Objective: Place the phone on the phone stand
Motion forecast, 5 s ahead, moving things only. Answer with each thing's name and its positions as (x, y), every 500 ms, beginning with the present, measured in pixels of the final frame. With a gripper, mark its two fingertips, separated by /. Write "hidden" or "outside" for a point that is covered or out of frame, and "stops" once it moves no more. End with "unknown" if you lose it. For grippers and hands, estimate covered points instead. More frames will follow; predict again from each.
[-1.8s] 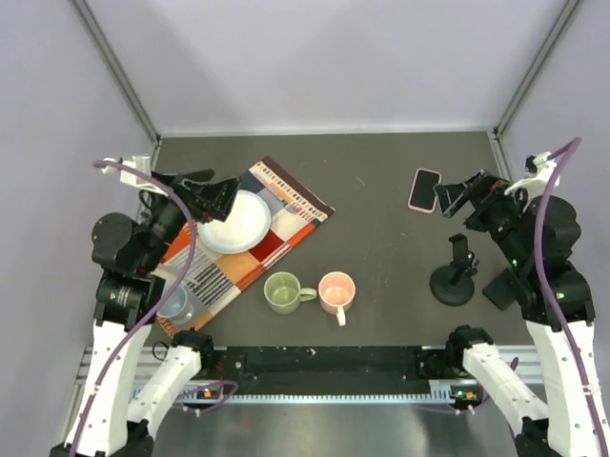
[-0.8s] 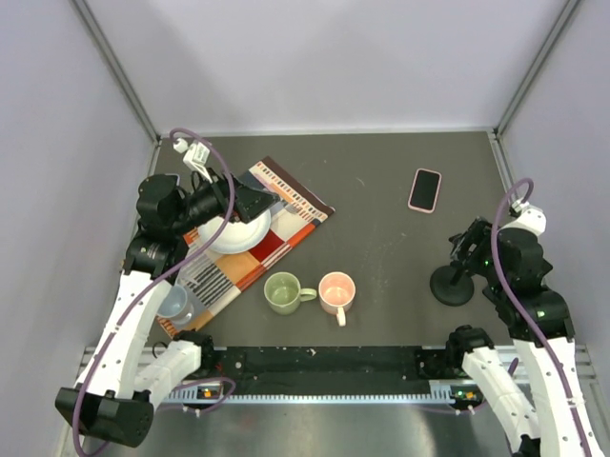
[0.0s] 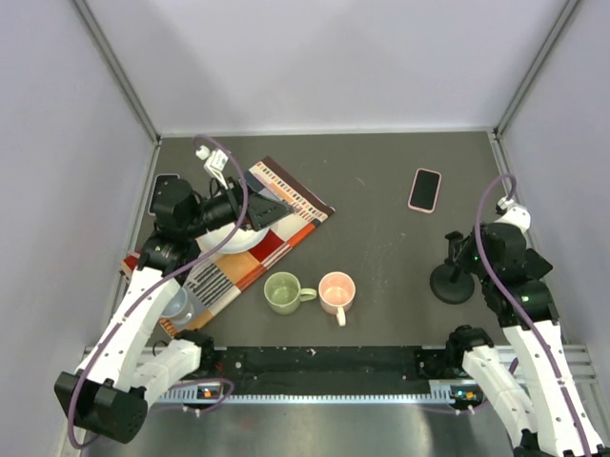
black round-base phone stand: (454, 271) (414, 264) (393, 263) (389, 264) (383, 261) (379, 258) stops
robot's left gripper: (280, 205)/(292, 207) (318, 226)/(331, 230) (345, 242)/(358, 253) (354, 244)/(368, 255) (354, 240)/(368, 251) (349, 235)/(364, 247) (343, 230)/(359, 242) (331, 226)/(347, 241) (329, 243)/(345, 256) stops
robot's right gripper: (460, 246)/(462, 247) (421, 240)/(422, 240) (395, 239)/(396, 239) (396, 240)/(397, 240) (379, 243)/(379, 242) (373, 237)/(383, 230) (389, 197)/(424, 192) (407, 166)/(440, 174) (410, 186)/(438, 195) (406, 192)/(434, 202) (408, 188)/(434, 200)

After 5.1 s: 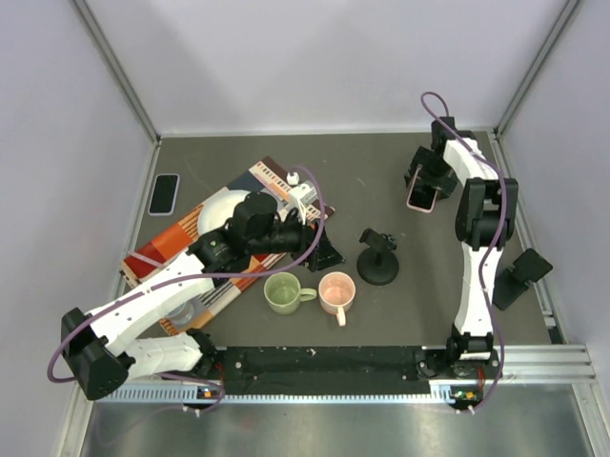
phone in pink case: (424, 190) (424, 190) (425, 190) (425, 191) (425, 194) (432, 175) (423, 164) (403, 162) (398, 169) (379, 183) (352, 200)
robot's left gripper: (331, 248)/(346, 259) (333, 244)/(348, 256) (333, 244)/(348, 256) (333, 243)/(348, 255) (333, 243)/(348, 255) (335, 241)/(350, 252) (355, 223)/(371, 238) (356, 190)/(377, 203) (373, 191)/(387, 198) (384, 196)/(386, 196) (346, 223)/(348, 224)
robot's right gripper: (408, 188)/(434, 200) (409, 189)/(436, 199) (413, 191)/(434, 198) (413, 190)/(434, 197) (413, 193)/(434, 200) (419, 172)/(442, 181) (406, 154)/(431, 161) (387, 163)/(409, 171) (382, 169)/(401, 177) (381, 176)/(399, 184) (370, 198)/(396, 195)

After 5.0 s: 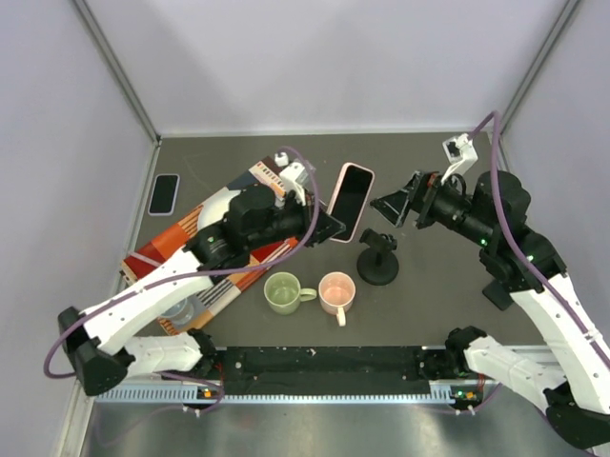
phone in pink case: (349, 202) (345, 231) (350, 252) (353, 258) (353, 253) (353, 251) (352, 249) (361, 235) (428, 230) (446, 238) (438, 243)
robot's left gripper: (341, 224)/(343, 225) (328, 249)/(329, 251) (336, 272)/(337, 274) (338, 273)/(339, 276) (338, 270)/(339, 272) (340, 269)/(340, 271) (341, 268)/(341, 270) (333, 240)/(342, 261) (324, 224)/(336, 233) (346, 234)/(353, 239) (358, 230)/(364, 236)
robot's right gripper: (371, 201)/(396, 196) (367, 234)/(384, 212) (357, 243)/(359, 227) (358, 253)/(357, 245) (356, 254)/(355, 243) (357, 245)/(356, 236) (356, 237)/(356, 236) (360, 230)/(360, 228) (437, 216)/(440, 215) (452, 229)/(454, 228) (440, 234)/(443, 232)

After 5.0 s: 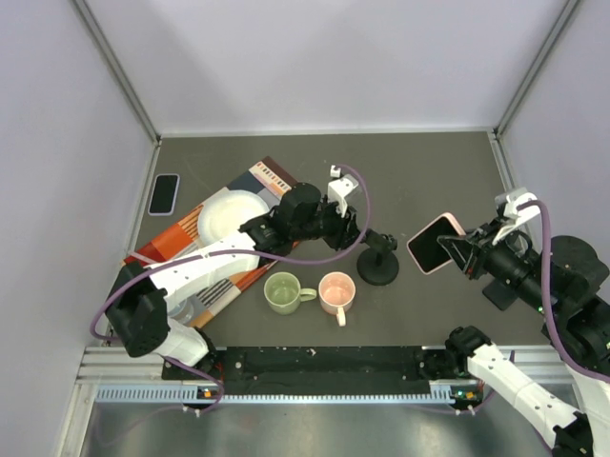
phone in pink case: (437, 244) (435, 244) (431, 244) (421, 243) (408, 241) (402, 238) (384, 240) (362, 247) (361, 246) (361, 243) (362, 238)
robot's left gripper: (359, 230)/(365, 236) (364, 231)/(367, 234) (364, 232)/(369, 238) (366, 233)/(368, 235) (366, 232)/(369, 235) (366, 231)/(369, 234) (368, 232)/(370, 234) (374, 229)/(375, 232) (373, 230)/(374, 232) (372, 229)/(372, 232) (366, 224)/(367, 226)
robot's right gripper: (440, 234)/(443, 232) (438, 234)/(440, 233) (436, 233)/(439, 232) (417, 233)/(419, 231) (410, 231)/(412, 230) (407, 228)/(409, 226) (384, 229)/(386, 227) (360, 239)/(360, 237) (366, 238)/(366, 236) (364, 234)/(365, 232) (367, 230)/(368, 228)

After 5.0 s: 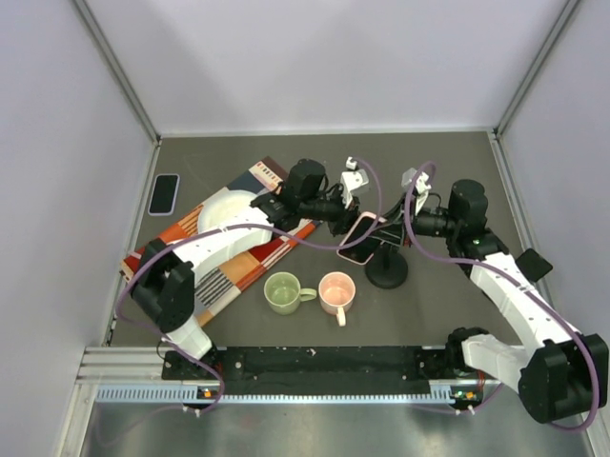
phone in pink case: (362, 238) (374, 236) (375, 235) (363, 240) (359, 240) (359, 231) (364, 227) (368, 228) (370, 229) (370, 233) (370, 237)
black round-base phone stand: (385, 259) (379, 252) (381, 246) (368, 251) stops
robot's left gripper: (365, 223)/(366, 225) (358, 218)/(359, 219) (355, 214)/(356, 215) (343, 223)/(343, 223) (339, 224)/(341, 226) (292, 205)/(320, 219) (293, 216)/(318, 229) (332, 222)/(346, 233) (341, 234)/(355, 243) (356, 249)/(370, 260) (349, 256)/(364, 268)
robot's right gripper: (368, 229)/(368, 227) (381, 226)/(382, 225) (382, 220)/(384, 220) (369, 226)/(371, 225) (367, 227)/(368, 227) (371, 218)/(373, 217) (372, 220)/(383, 216) (379, 232)/(407, 228) (377, 228)/(405, 234) (384, 218)/(415, 230) (360, 221)/(395, 225)

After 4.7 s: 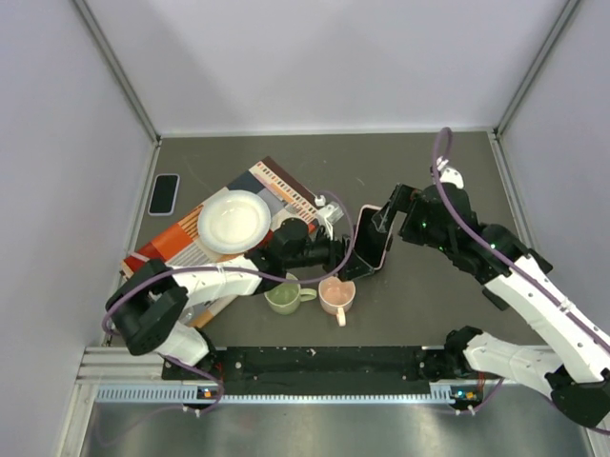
phone in pink case: (371, 237) (369, 238) (368, 237) (366, 236) (371, 219) (368, 170) (359, 146) stops
black round-base phone stand: (367, 247) (365, 247) (364, 248) (363, 247) (367, 236) (365, 188) (357, 167) stops
robot's left gripper: (359, 258)/(373, 269) (323, 239)/(343, 253) (280, 225)/(306, 236) (280, 235)/(304, 248) (273, 236)/(298, 250) (271, 235)/(297, 249) (276, 233)/(302, 248) (273, 227)/(300, 243) (272, 223)/(299, 241) (282, 225)/(307, 246) (289, 220)/(313, 243)
robot's right gripper: (375, 217)/(409, 227) (353, 223)/(390, 224) (357, 222)/(390, 224) (361, 219)/(385, 222) (360, 203)/(388, 203) (359, 153)/(385, 149) (345, 131)/(369, 128) (345, 128)/(369, 126) (361, 141)/(396, 138) (482, 195)/(514, 215) (520, 234)/(544, 264)

